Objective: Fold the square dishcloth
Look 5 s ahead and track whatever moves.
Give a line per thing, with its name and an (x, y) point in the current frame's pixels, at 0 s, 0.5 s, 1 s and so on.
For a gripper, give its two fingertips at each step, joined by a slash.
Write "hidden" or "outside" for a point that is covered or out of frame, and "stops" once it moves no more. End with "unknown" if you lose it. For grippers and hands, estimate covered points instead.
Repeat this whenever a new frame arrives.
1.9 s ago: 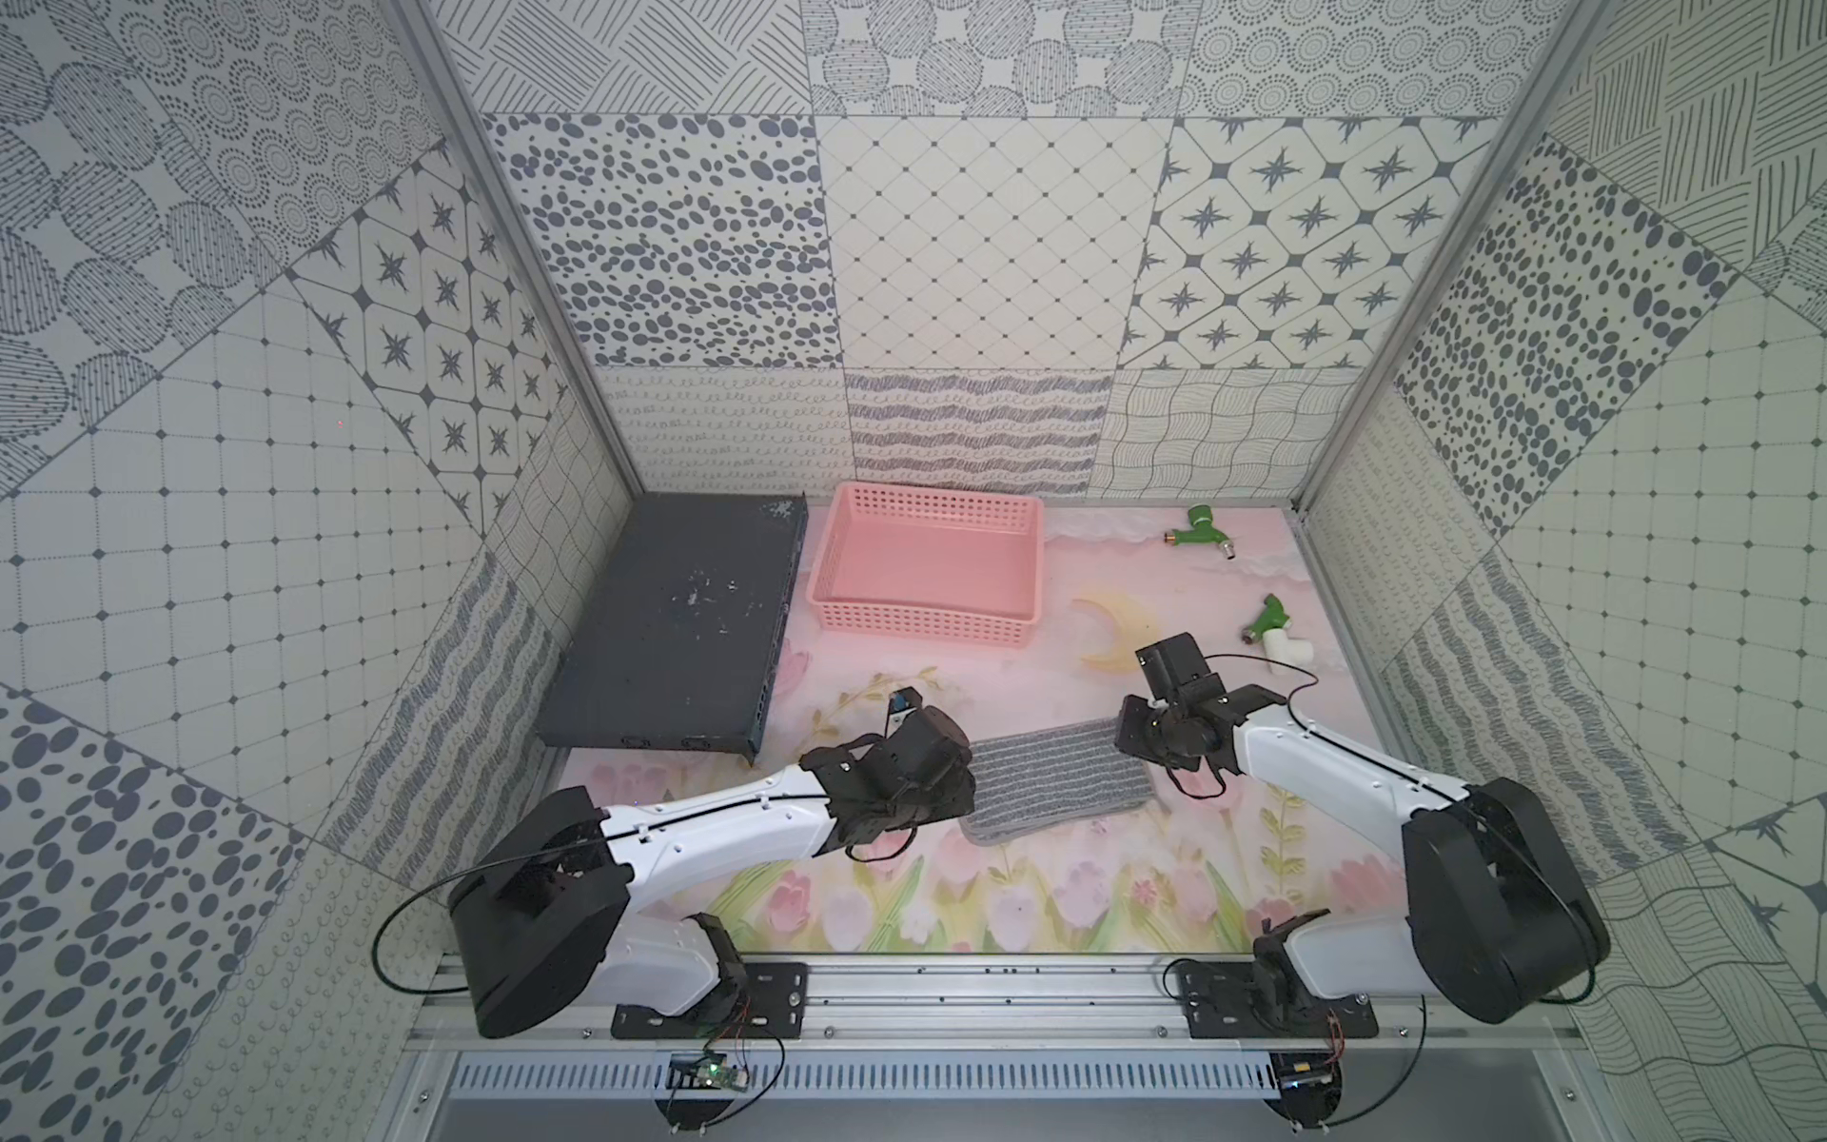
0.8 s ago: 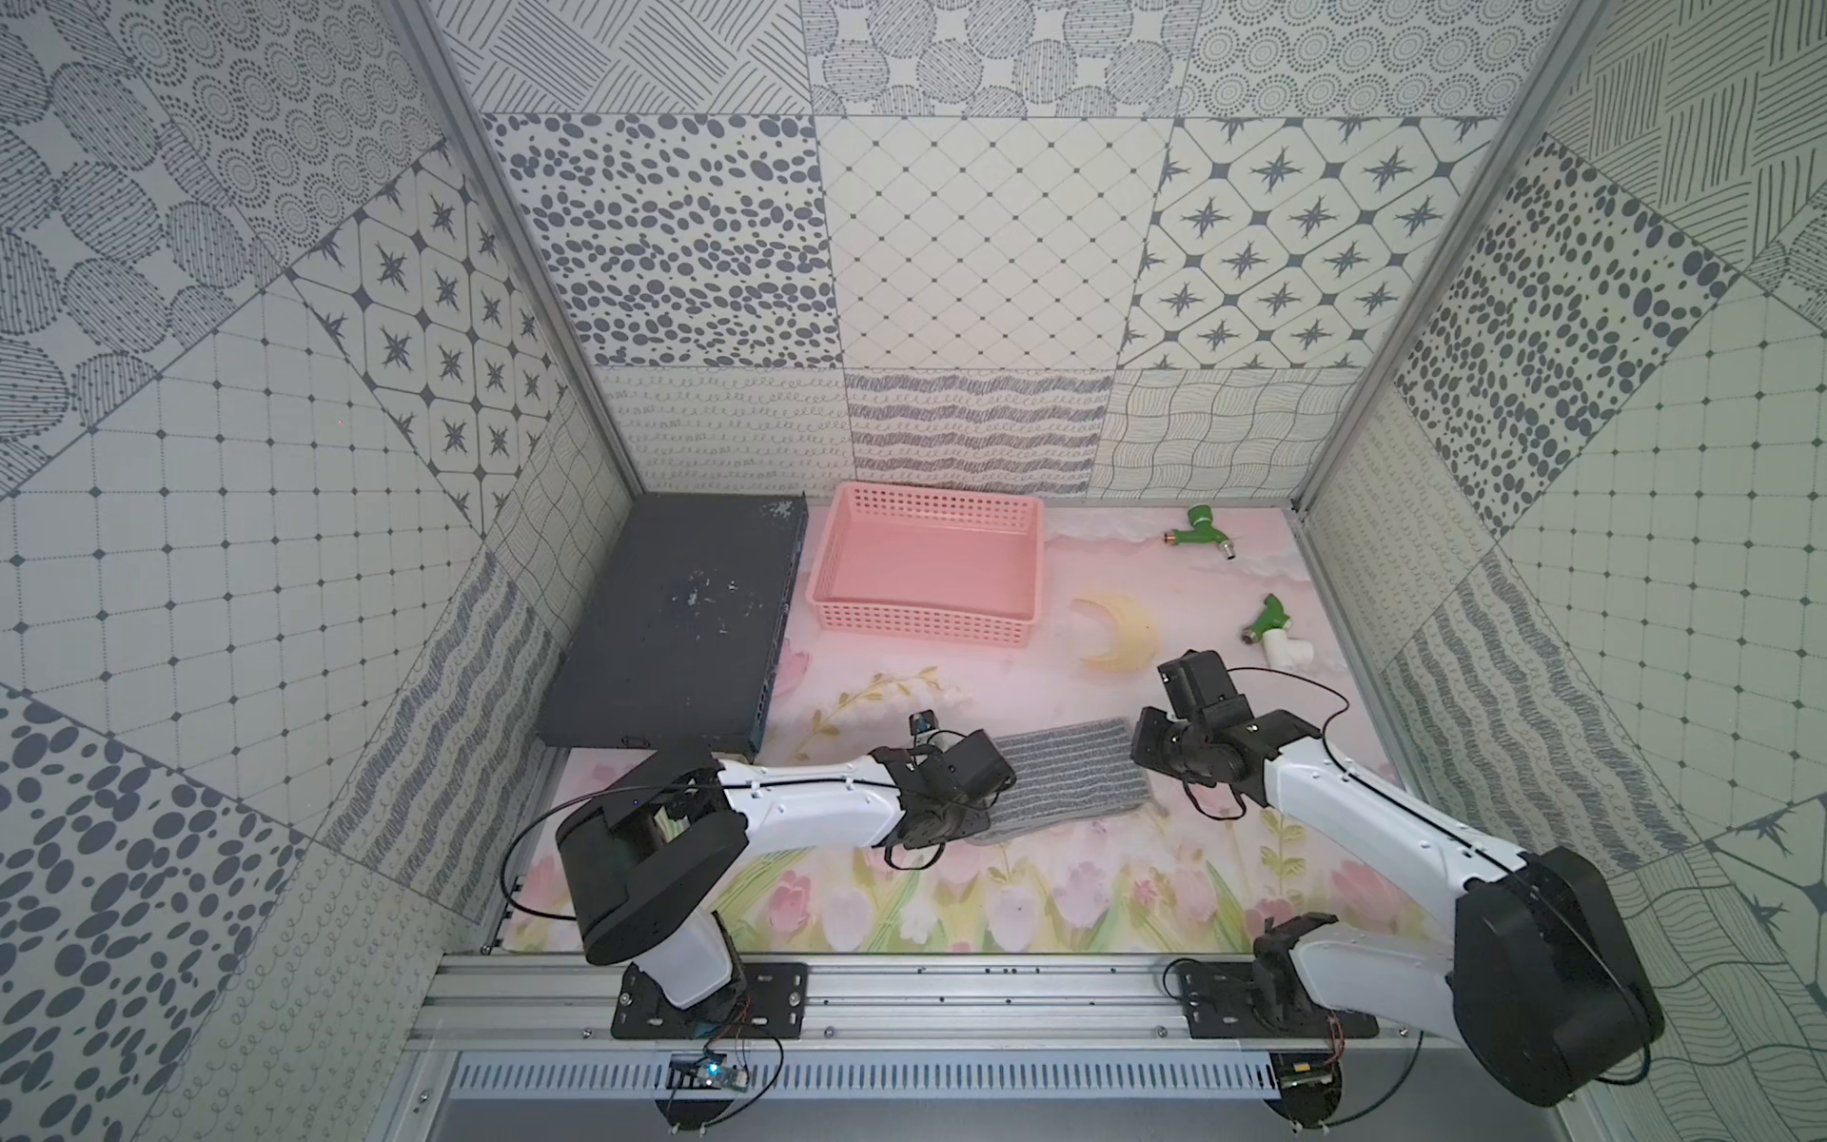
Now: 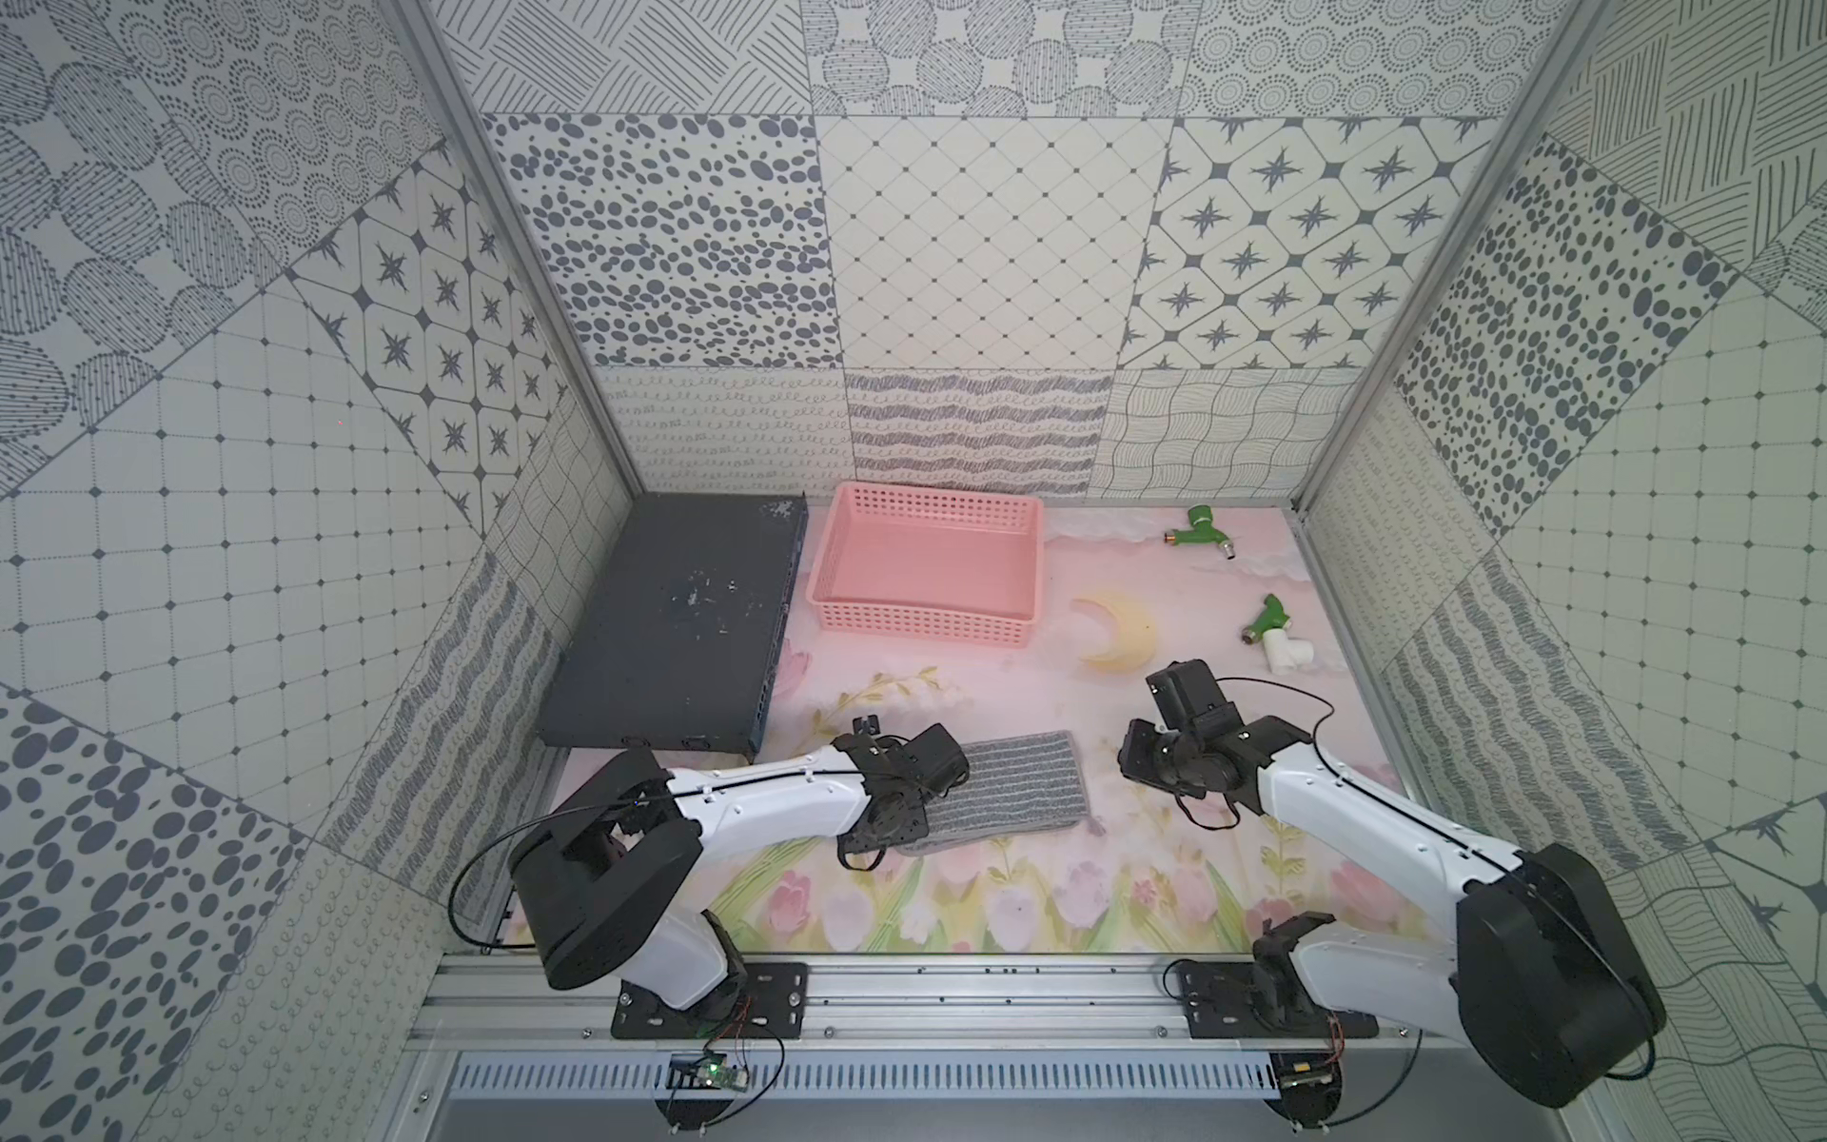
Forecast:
grey striped dishcloth: (993, 788) (993, 788) (993, 788) (991, 788) (999, 785) (1014, 782) (1028, 782) stops
robot's left gripper: (868, 828)/(893, 823) (869, 827)/(902, 819) (875, 838)/(900, 833) (887, 833)/(888, 832) (895, 797)/(897, 797) (925, 777)/(927, 778) (986, 799)/(988, 799) (1041, 807)/(1043, 807) (1060, 800)/(1061, 800) stops
robot's right gripper: (1119, 757)/(1138, 764) (1114, 760)/(1133, 767) (1113, 759)/(1132, 765) (1106, 758)/(1128, 766) (1074, 770)/(1093, 777) (1071, 779)/(1079, 782) stops

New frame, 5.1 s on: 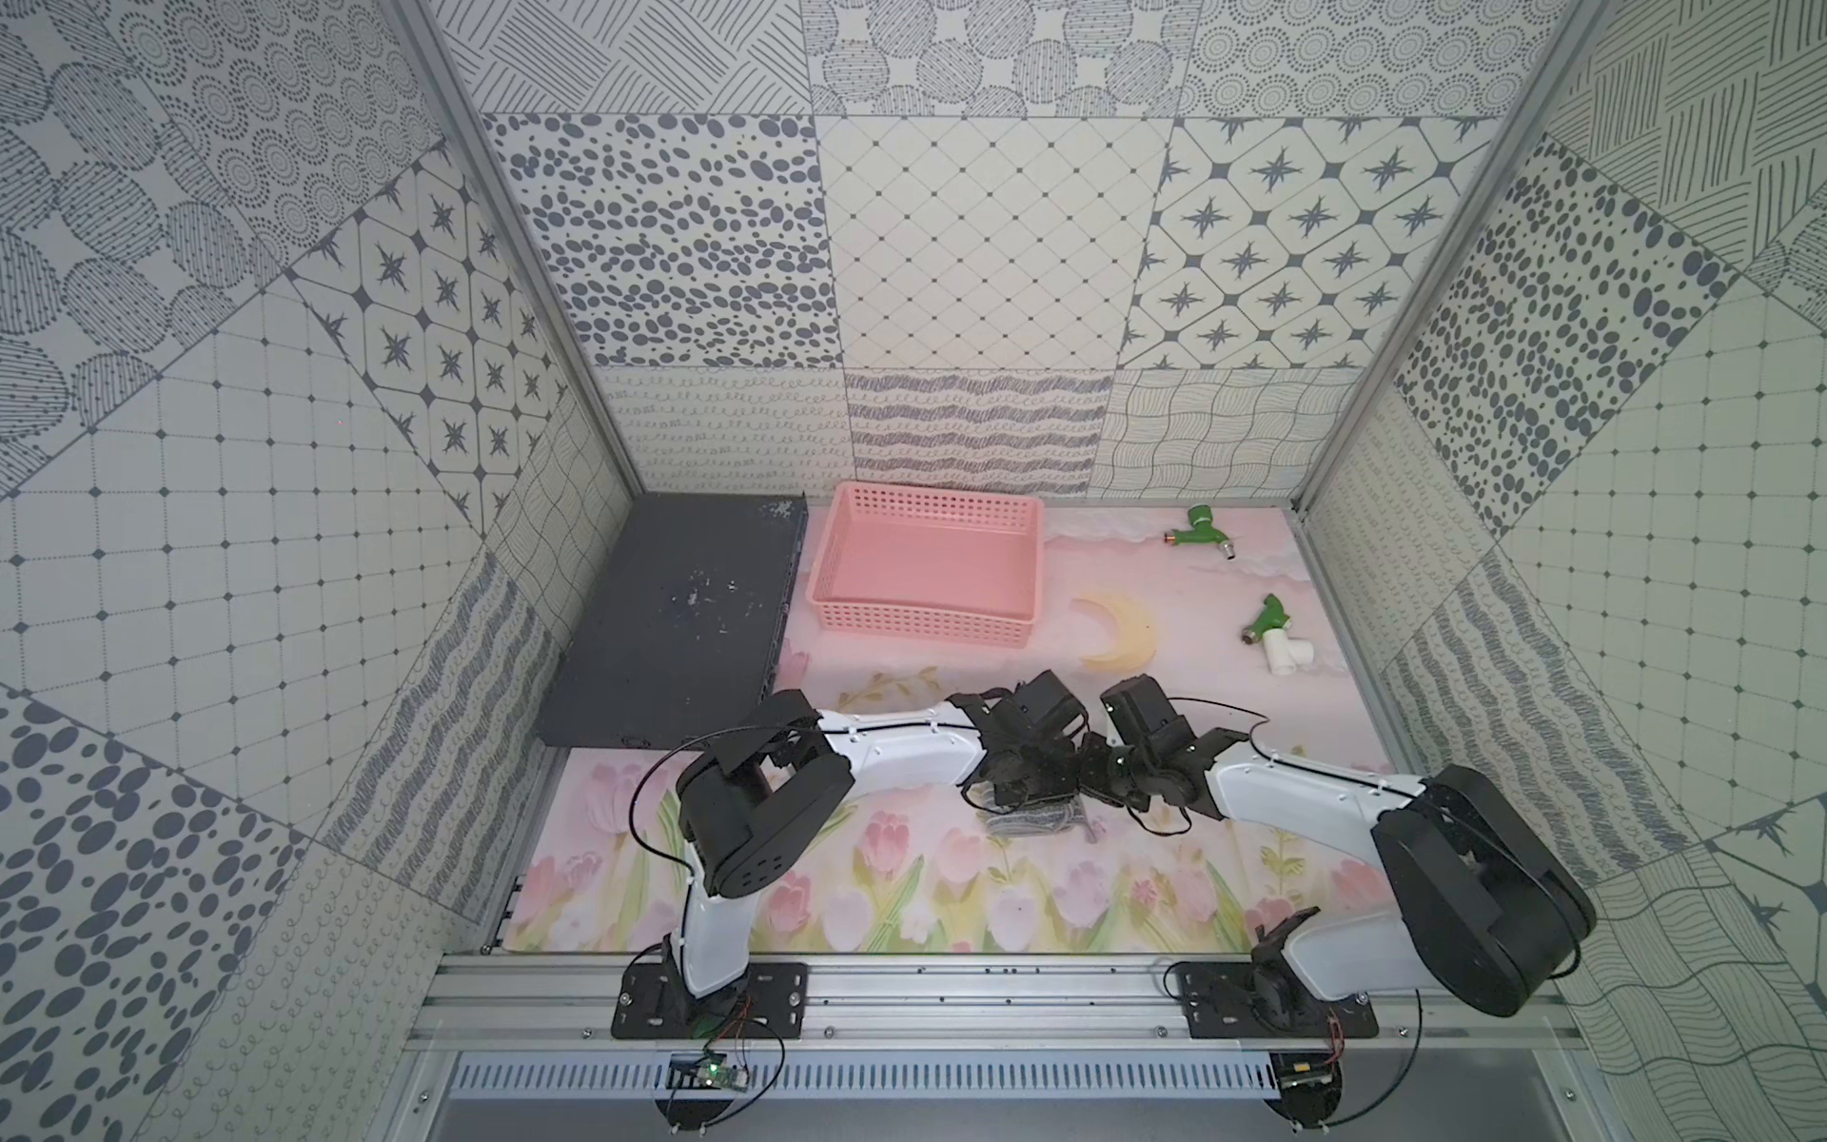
robot's left gripper: (1061, 798)/(1075, 795) (1060, 799)/(1086, 792) (1081, 796)/(1109, 785) (1040, 786)/(1071, 774) (997, 787)/(1030, 777) (984, 790)/(1018, 781) (987, 792)/(1017, 784) (1011, 792)/(1037, 787) (1021, 798)/(1045, 794) stops
robot's right gripper: (1065, 777)/(1073, 780) (1075, 768)/(1088, 774) (1092, 751)/(1109, 756) (1067, 779)/(1094, 783) (1070, 807)/(1099, 809) (1063, 799)/(1088, 801) (1074, 797)/(1077, 798) (1077, 781)/(1079, 782) (1087, 787)/(1093, 788) stops

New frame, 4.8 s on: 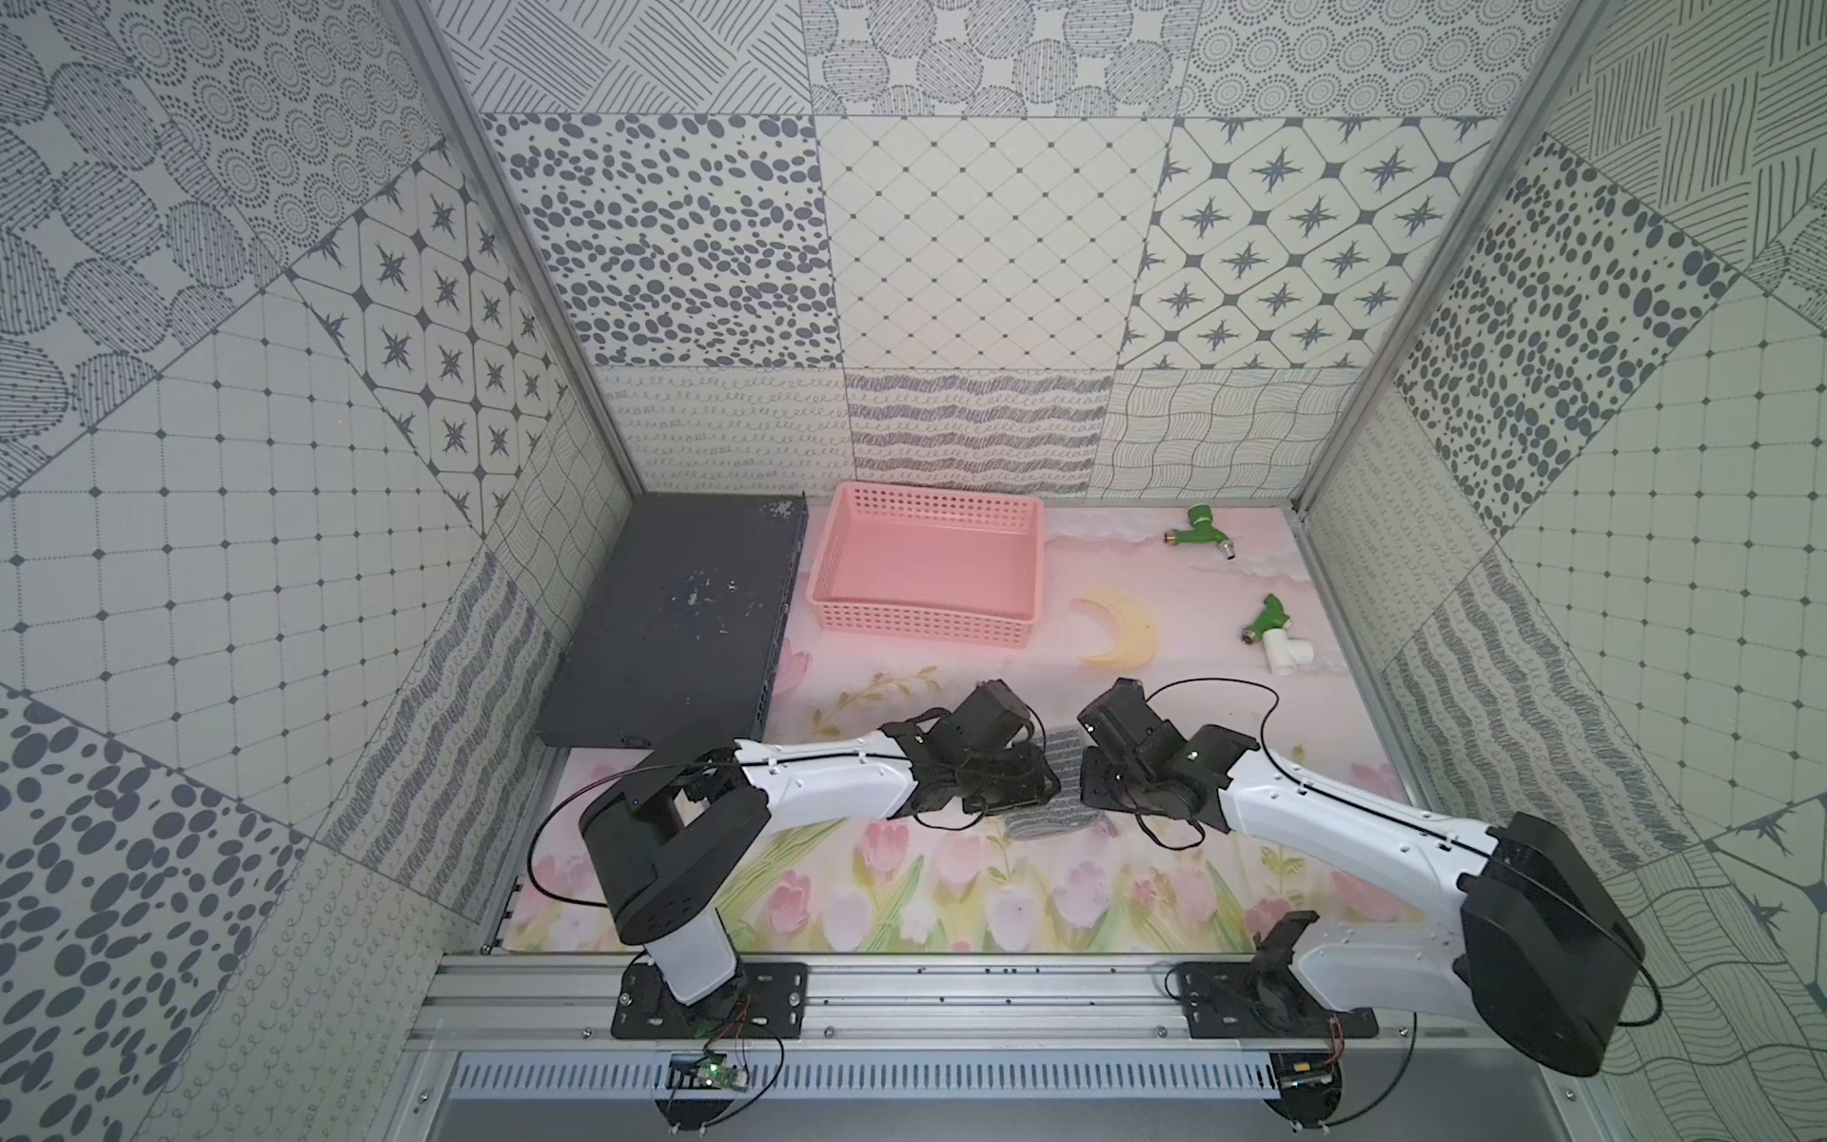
robot's left gripper: (1032, 794)/(1060, 788) (1033, 825)/(1055, 821) (1031, 828)/(1055, 823) (1036, 803)/(1065, 798) (1025, 759)/(1050, 754) (1010, 757)/(1031, 752) (1003, 752)/(1024, 746) (999, 742)/(1027, 733) (978, 709)/(1037, 694) (916, 679)/(980, 662) (817, 673)/(889, 656)
robot's right gripper: (1087, 781)/(1106, 783) (1087, 805)/(1099, 808) (1093, 820)/(1105, 823) (1092, 804)/(1107, 807) (1070, 741)/(1083, 742) (1065, 738)/(1077, 739) (1062, 732)/(1072, 734) (1061, 730)/(1073, 732) (1075, 692)/(1112, 697) (1140, 658)/(1209, 675) (1191, 643)/(1265, 666)

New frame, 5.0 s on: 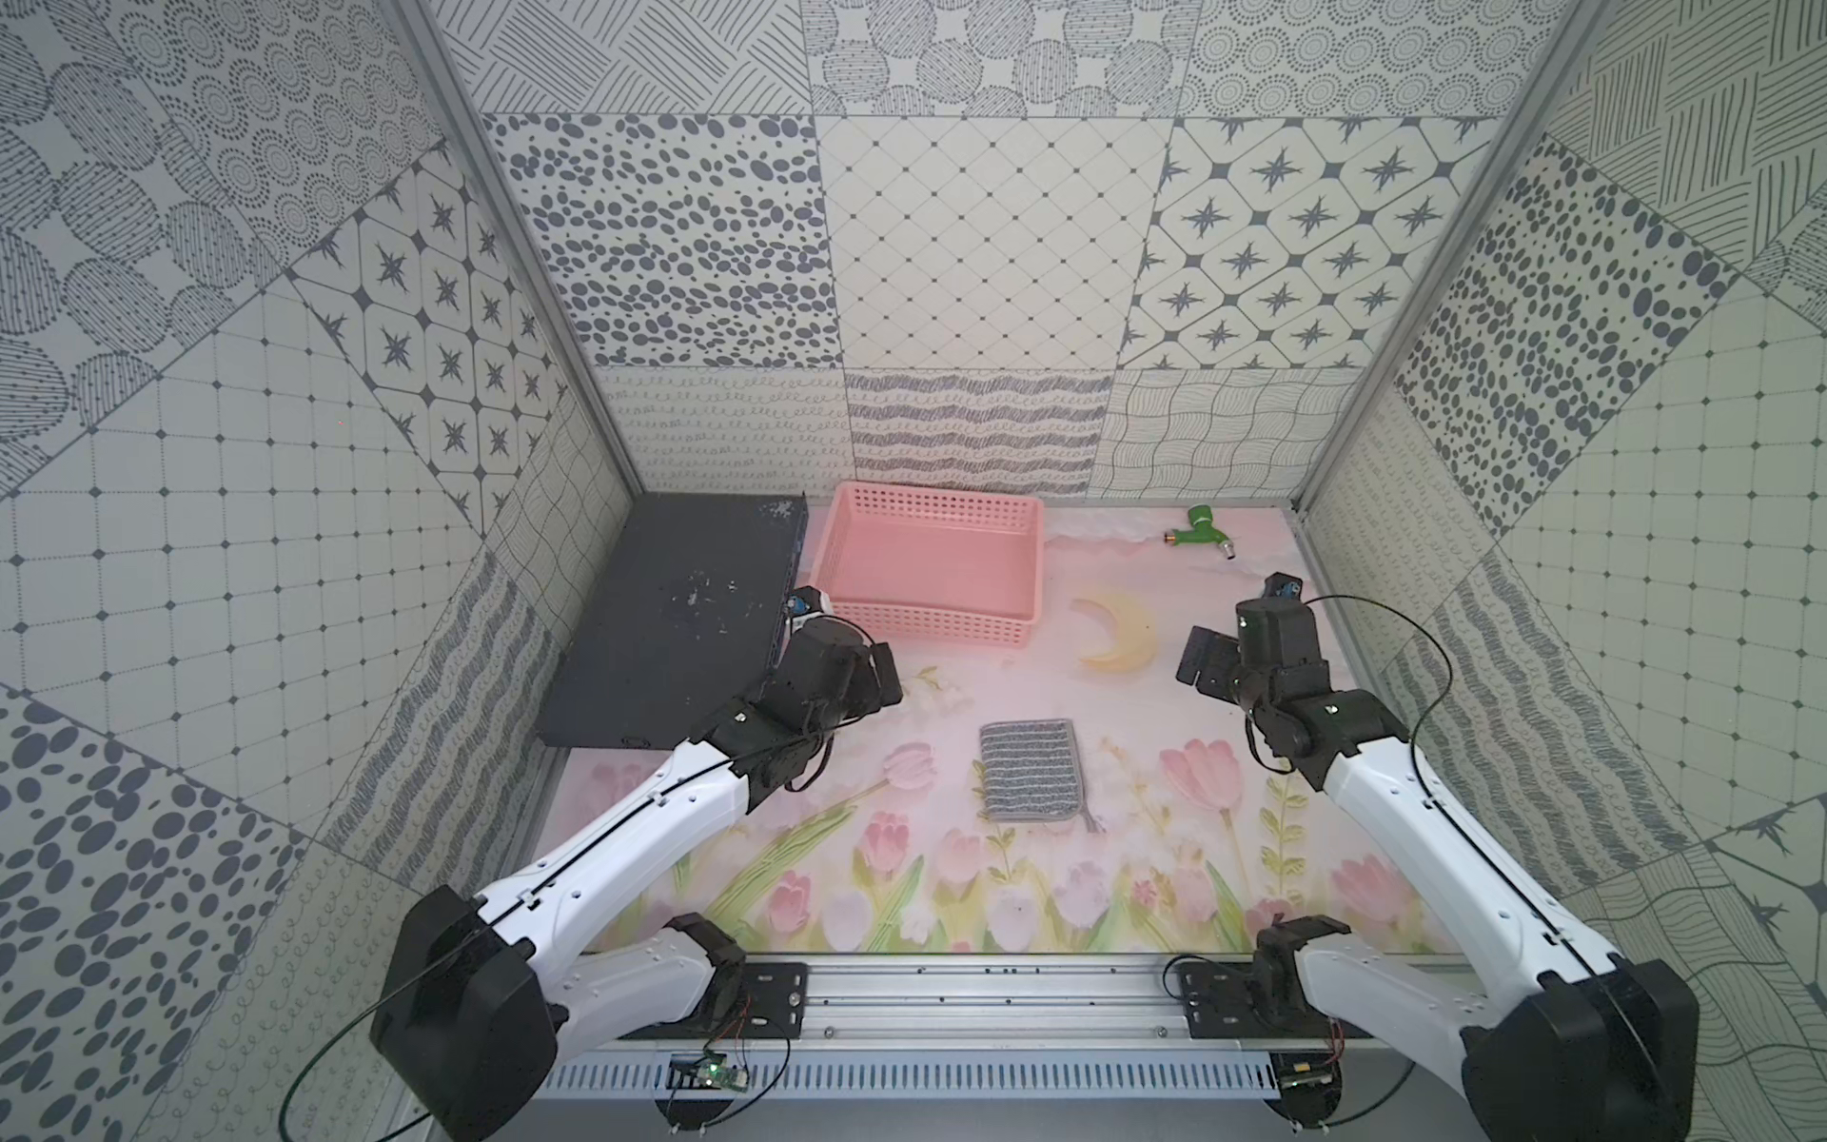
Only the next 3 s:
robot's left gripper: (817, 673)/(888, 656) (769, 678)/(841, 661) (757, 681)/(827, 669) (764, 683)/(833, 678) (769, 694)/(837, 697) (761, 683)/(827, 685) (770, 663)/(834, 667)

